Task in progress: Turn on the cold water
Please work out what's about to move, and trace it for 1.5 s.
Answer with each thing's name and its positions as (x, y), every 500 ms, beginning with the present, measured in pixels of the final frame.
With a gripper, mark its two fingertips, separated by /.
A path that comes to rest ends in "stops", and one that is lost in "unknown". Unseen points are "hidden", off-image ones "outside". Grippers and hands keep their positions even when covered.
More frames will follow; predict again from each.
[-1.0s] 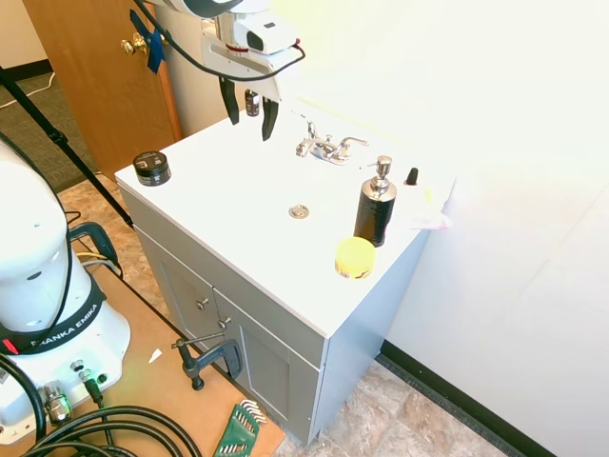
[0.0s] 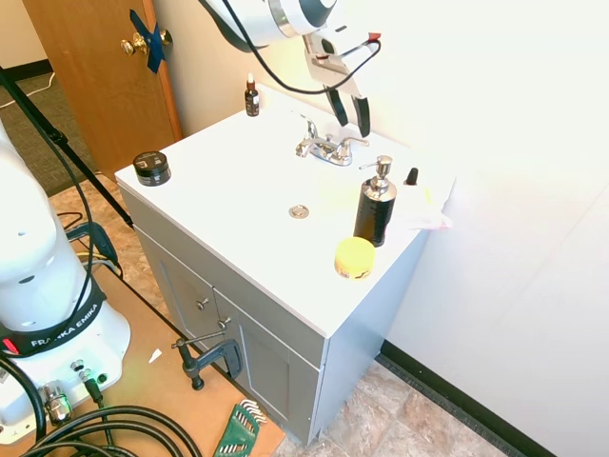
robot gripper: (344, 126)/(365, 136) (365, 141)/(384, 153) (364, 163)/(384, 173) (333, 149)/(354, 164)

